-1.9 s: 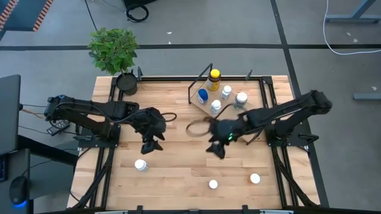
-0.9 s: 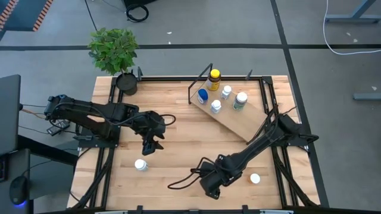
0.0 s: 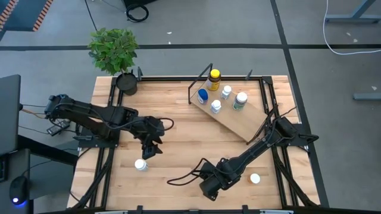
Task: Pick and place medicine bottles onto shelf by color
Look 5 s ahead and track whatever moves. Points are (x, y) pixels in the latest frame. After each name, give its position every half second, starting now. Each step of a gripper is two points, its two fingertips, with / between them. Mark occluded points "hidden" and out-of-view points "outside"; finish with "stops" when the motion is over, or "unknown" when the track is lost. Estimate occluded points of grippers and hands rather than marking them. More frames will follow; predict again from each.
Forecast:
robot's left gripper: (162, 144)/(162, 153) (162, 144)/(162, 153) (162, 145)/(163, 153) (161, 147)/(162, 155) (161, 147)/(162, 155) (161, 147)/(162, 155) (162, 145)/(162, 154) (165, 136)/(165, 145) (167, 124)/(167, 133) (168, 118)/(169, 126) (169, 109)/(172, 116)
robot's right gripper: (210, 189)/(218, 174) (210, 188)/(218, 174) (210, 192)/(216, 177) (211, 192)/(215, 177) (211, 191)/(215, 178) (212, 186)/(215, 178) (217, 169)/(221, 162) (215, 138)/(221, 133) (226, 118)/(233, 115) (230, 113)/(237, 112) (229, 109)/(236, 108)

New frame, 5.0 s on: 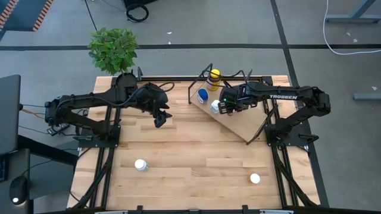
robot's left gripper: (169, 109)/(172, 116) (169, 108)/(172, 115) (169, 108)/(172, 116) (169, 108)/(172, 116) (169, 108)/(171, 116) (169, 108)/(171, 116) (169, 113)/(171, 120) (163, 117)/(163, 124) (143, 132)/(145, 143) (137, 153)/(137, 168) (138, 157)/(139, 171)
robot's right gripper: (229, 109)/(236, 108) (227, 112)/(234, 111) (228, 111)/(235, 111) (228, 115)/(234, 115) (228, 115)/(235, 114) (227, 115)/(236, 115) (227, 116)/(237, 115) (222, 129)/(231, 127) (216, 138)/(223, 133) (218, 146)/(223, 139) (218, 146)/(223, 138)

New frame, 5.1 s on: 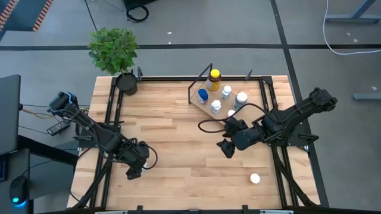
white bottle with pale blue label: (141, 165) hidden hidden (156, 158) (173, 149) (186, 145) (190, 146) stops
robot's left gripper: (139, 157)/(141, 171) (139, 157)/(142, 171) (139, 163)/(141, 171) (148, 158)/(150, 166) (169, 143)/(170, 151) (186, 138)/(186, 146) (189, 142)/(189, 150) (190, 140)/(191, 151) (185, 134)/(185, 148) (179, 131)/(180, 143) (161, 129)/(164, 139)
robot's right gripper: (217, 144)/(223, 136) (217, 143)/(223, 135) (217, 143)/(223, 136) (217, 143)/(223, 136) (219, 148)/(225, 141) (233, 162)/(239, 154) (236, 165)/(241, 157) (235, 163)/(240, 155) (229, 158)/(234, 149) (220, 155)/(223, 144) (195, 150)/(198, 138)

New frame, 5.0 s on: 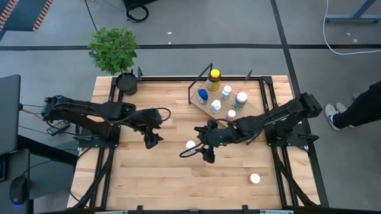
white bottle with pale blue label: (190, 147) (190, 147) (190, 147) (190, 147) (190, 147) (190, 147) (190, 147) (190, 147) (194, 141) (203, 133) (221, 124)
robot's right gripper: (195, 150)/(198, 138) (190, 152)/(191, 139) (189, 150)/(190, 138) (190, 150)/(191, 138) (190, 150)/(191, 138) (190, 151)/(190, 139) (189, 152)/(190, 140) (188, 153)/(189, 141) (188, 150)/(189, 141) (194, 141)/(197, 134) (215, 125)/(221, 120)

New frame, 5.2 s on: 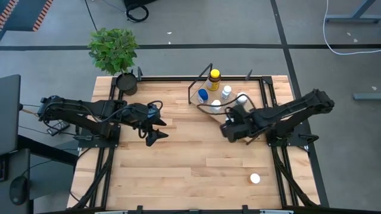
white bottle with pale blue label: (230, 120) (246, 114) (254, 112) (255, 111) (257, 111) (255, 110) stops
robot's right gripper: (226, 121)/(233, 118) (244, 116)/(252, 115) (251, 111)/(259, 112) (254, 111)/(261, 107) (252, 111)/(258, 107) (251, 112)/(256, 106) (251, 111)/(258, 107) (250, 110)/(257, 106) (250, 111)/(258, 106) (253, 109)/(262, 105) (245, 119)/(252, 113)

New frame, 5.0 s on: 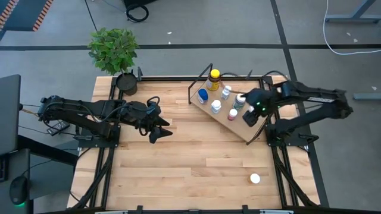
robot's left gripper: (169, 125)/(172, 133) (170, 124)/(172, 133) (170, 124)/(172, 134) (170, 126)/(172, 135) (170, 129)/(173, 136) (169, 137)/(172, 143) (169, 138)/(172, 144) (169, 138)/(172, 144) (170, 136)/(172, 143) (165, 140)/(166, 148) (156, 133)/(156, 141)
robot's right gripper: (245, 119)/(252, 113) (237, 153)/(246, 147) (246, 176)/(260, 174) (251, 180)/(263, 177) (251, 181)/(262, 177) (249, 181)/(260, 176) (250, 182)/(259, 177) (247, 185)/(253, 180) (233, 160)/(238, 154) (234, 140)/(237, 133) (240, 135)/(244, 127)

